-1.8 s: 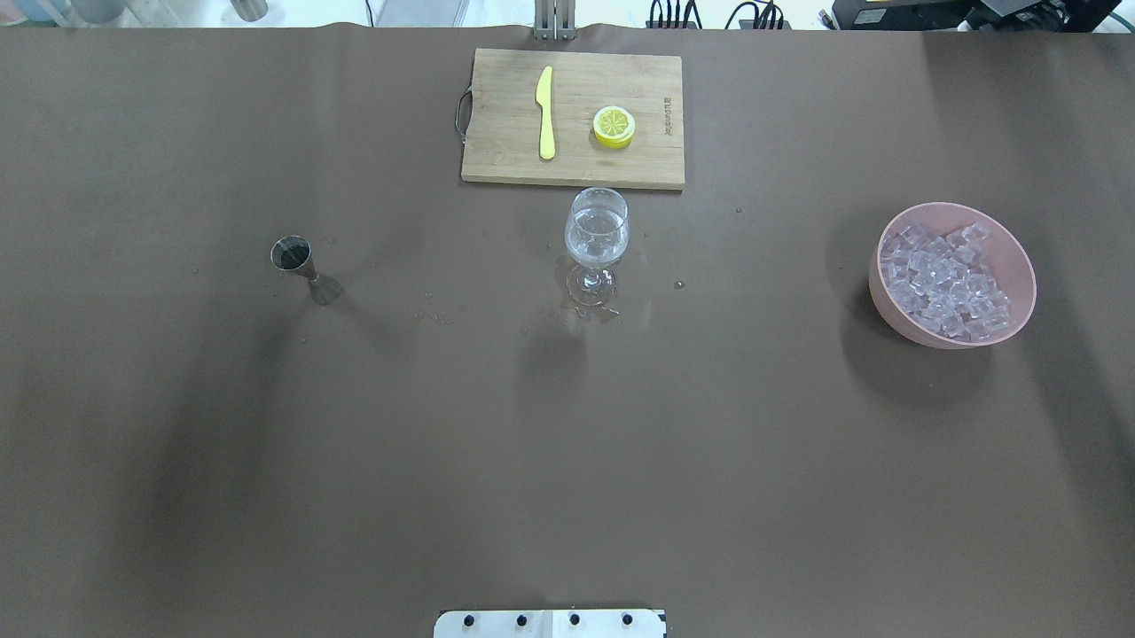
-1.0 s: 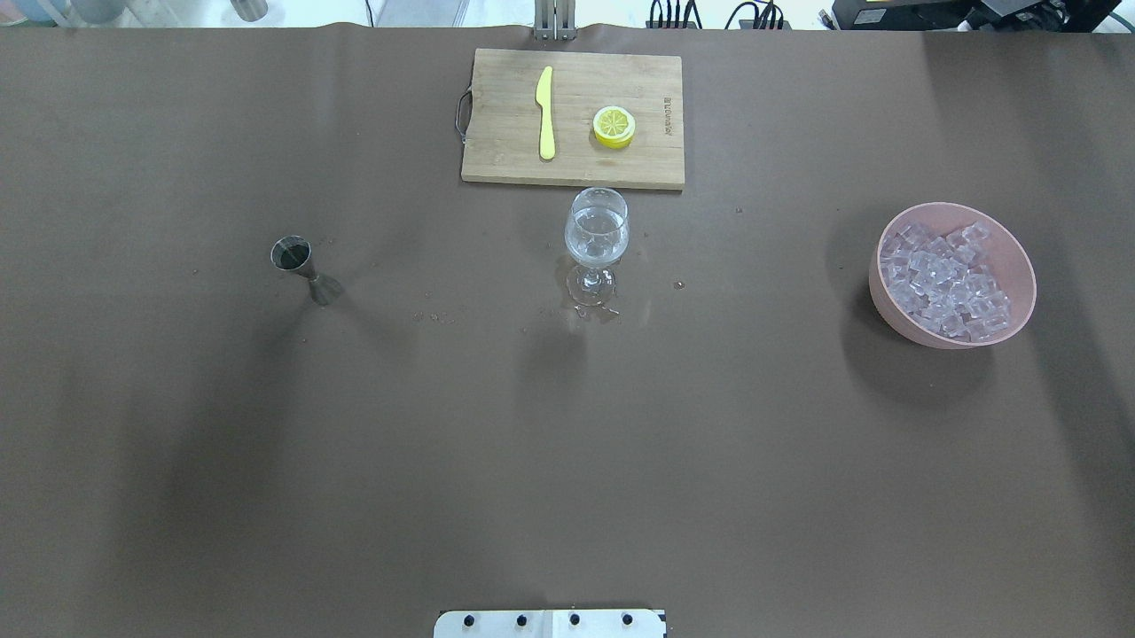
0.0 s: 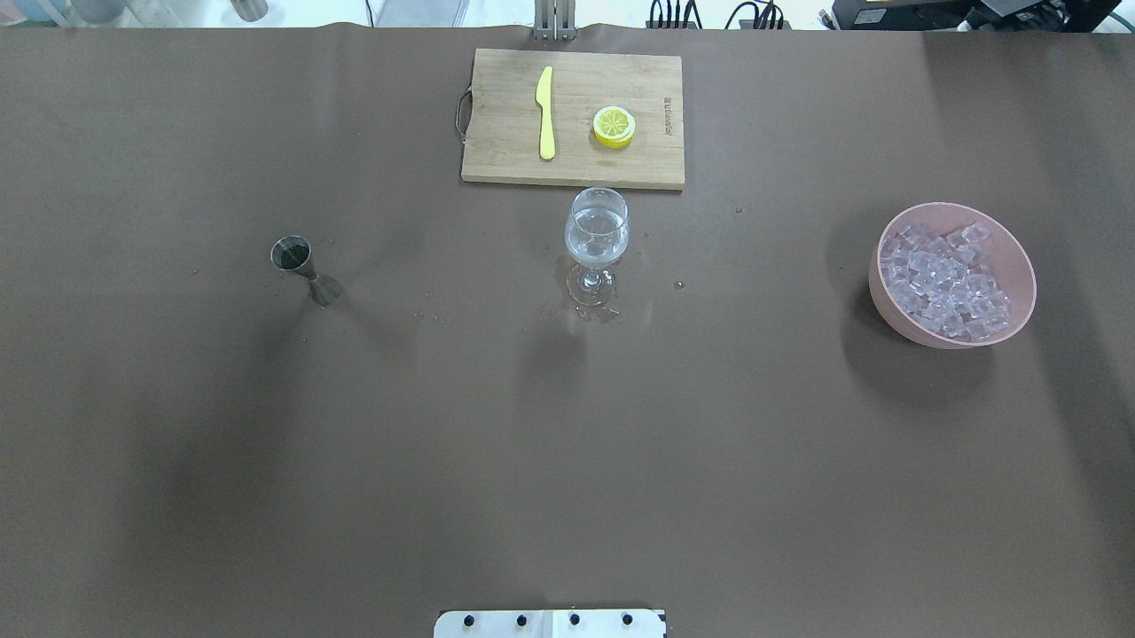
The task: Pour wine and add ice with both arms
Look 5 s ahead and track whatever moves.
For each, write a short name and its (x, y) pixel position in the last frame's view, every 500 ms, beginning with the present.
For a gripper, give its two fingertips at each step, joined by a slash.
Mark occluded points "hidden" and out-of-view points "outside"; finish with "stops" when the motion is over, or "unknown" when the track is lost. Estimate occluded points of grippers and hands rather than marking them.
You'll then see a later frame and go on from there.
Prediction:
robot's left gripper: outside outside outside outside/(51, 126) (149, 169)/(219, 171) (203, 204)/(280, 204) (236, 214)/(309, 204) (240, 223)/(308, 209) (248, 231)/(314, 216) (256, 236)/(322, 222) (262, 251)/(328, 239)

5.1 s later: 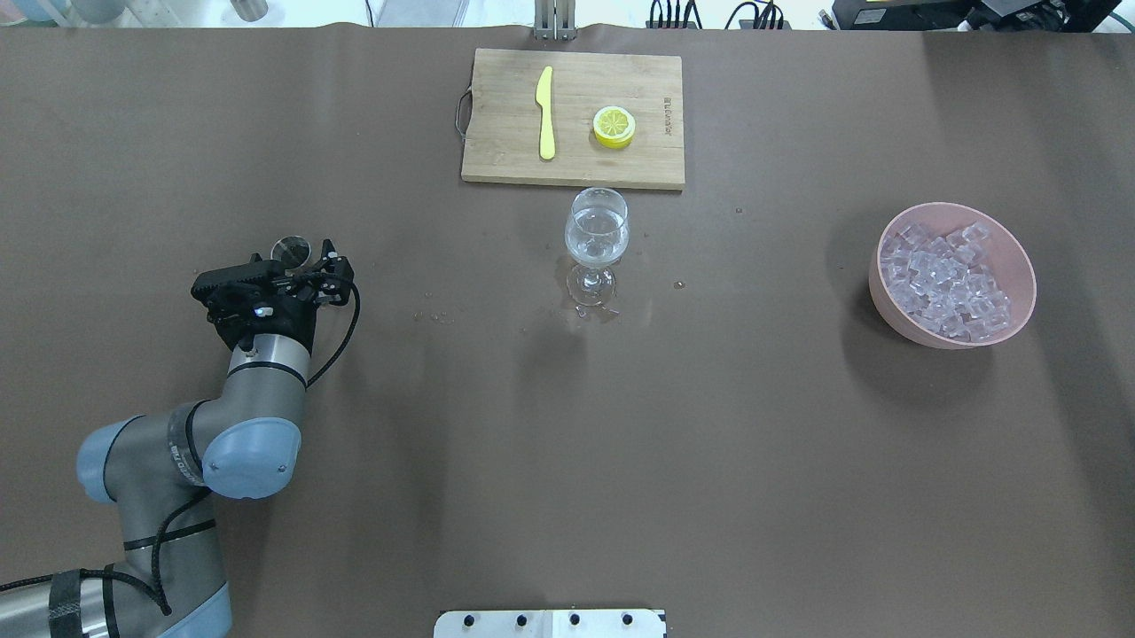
steel jigger: (307, 271) (307, 271) (307, 271) (307, 271) (301, 270) (302, 265) (310, 258) (342, 258) (416, 287) (460, 300) (499, 283)
robot's left gripper: (264, 256)/(329, 244) (273, 273)/(336, 260) (288, 275)/(349, 262) (292, 272)/(344, 261) (294, 268)/(324, 262) (301, 266)/(315, 262) (316, 254)/(331, 251) (347, 256)/(363, 257) (420, 288)/(434, 295) (464, 303)/(475, 314) (497, 289)/(508, 302)

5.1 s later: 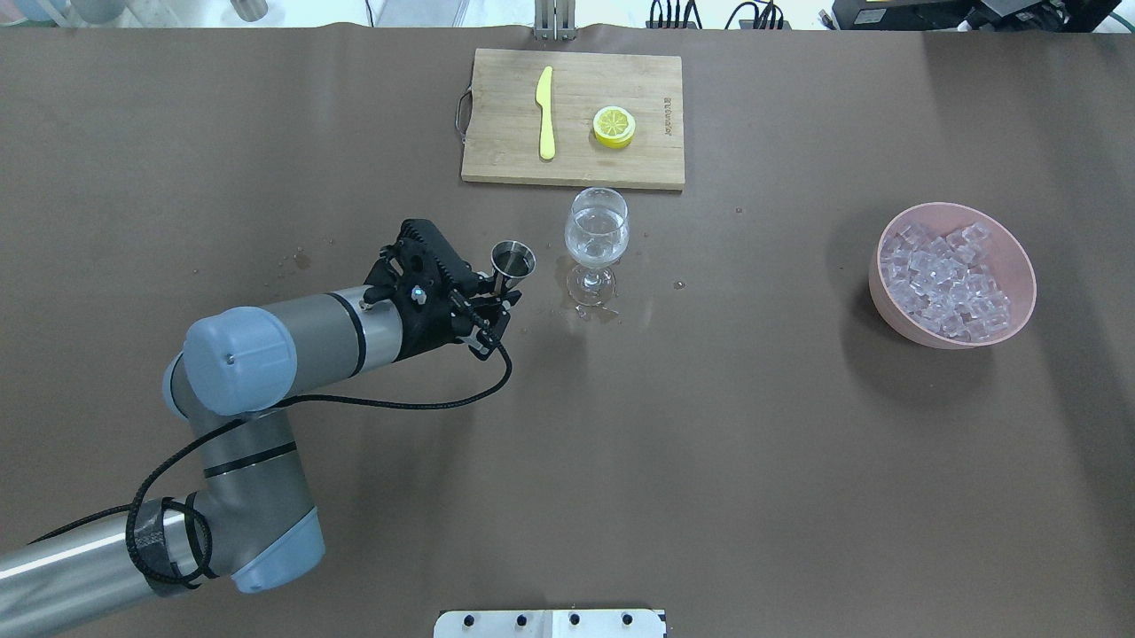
steel jigger: (507, 278) (531, 257) (546, 250) (548, 251) (549, 253) (552, 252) (554, 249) (555, 246) (550, 243) stops
robot's left gripper: (507, 283)/(517, 296) (526, 261)/(536, 275) (532, 248)/(543, 261) (527, 248)/(539, 262) (528, 248)/(539, 262) (540, 245)/(552, 258) (546, 243)/(558, 257) (545, 242)/(556, 256) (534, 244)/(545, 258) (531, 240)/(541, 254) (533, 232)/(544, 247)

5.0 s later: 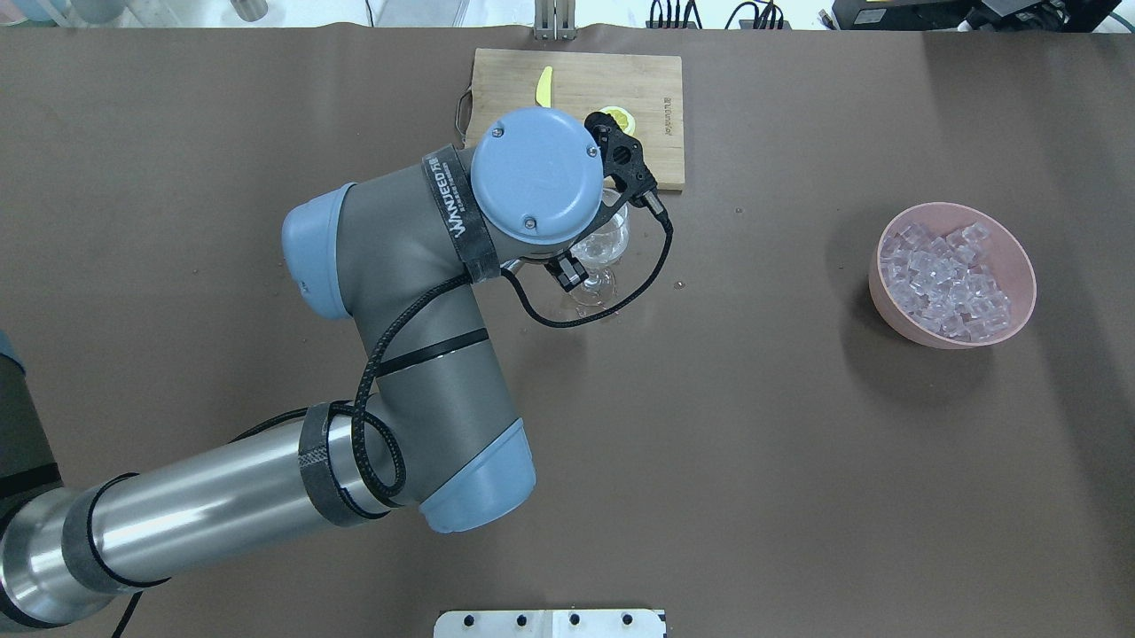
robot's left gripper: (533, 233)/(543, 248) (532, 225)/(541, 240) (530, 215)/(539, 231) (520, 206)/(529, 223) (515, 196)/(523, 213) (521, 199)/(529, 217) (527, 207)/(534, 225) (530, 211)/(536, 228) (539, 203)/(547, 221) (529, 181)/(538, 198) (475, 159)/(486, 174)

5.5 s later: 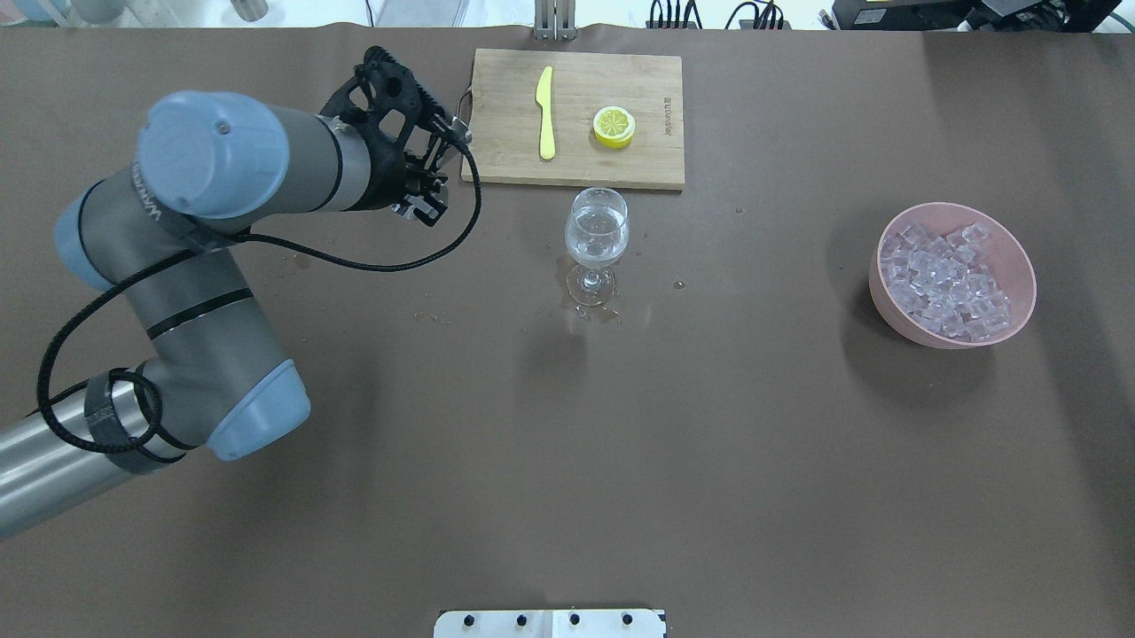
steel jigger: (431, 170) (357, 186) (302, 183) (254, 191) (230, 197) (228, 203) (231, 211) (238, 221) stops
robot's left gripper: (427, 170)/(439, 182) (362, 197)/(375, 207) (315, 185)/(327, 192) (271, 191)/(283, 197) (237, 196)/(249, 202) (238, 203)/(250, 208) (241, 205)/(254, 211) (231, 205)/(258, 217) (228, 206)/(265, 225) (225, 207)/(273, 235) (204, 185)/(255, 215)

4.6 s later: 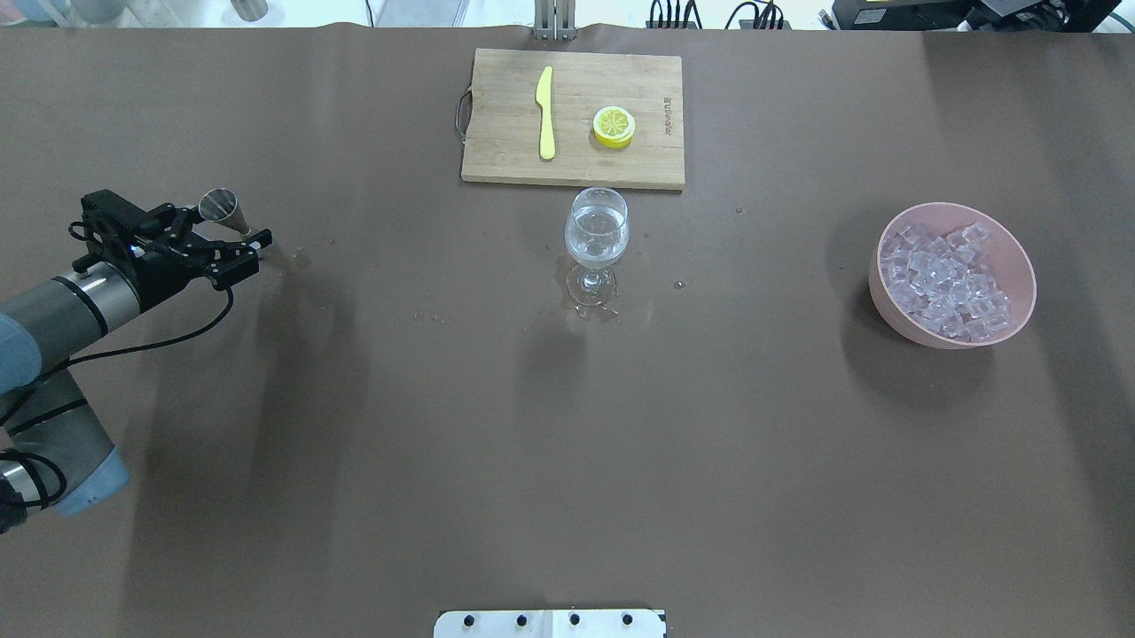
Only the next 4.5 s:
robot's left gripper: (223, 205)/(272, 234) (202, 182)/(252, 212) (197, 164)/(247, 196) (143, 119)/(192, 150) outside/(29, 85) outside outside outside stops
robot's right gripper: outside outside outside outside outside outside outside outside (1133, 188)/outside (975, 232)/(1052, 224)

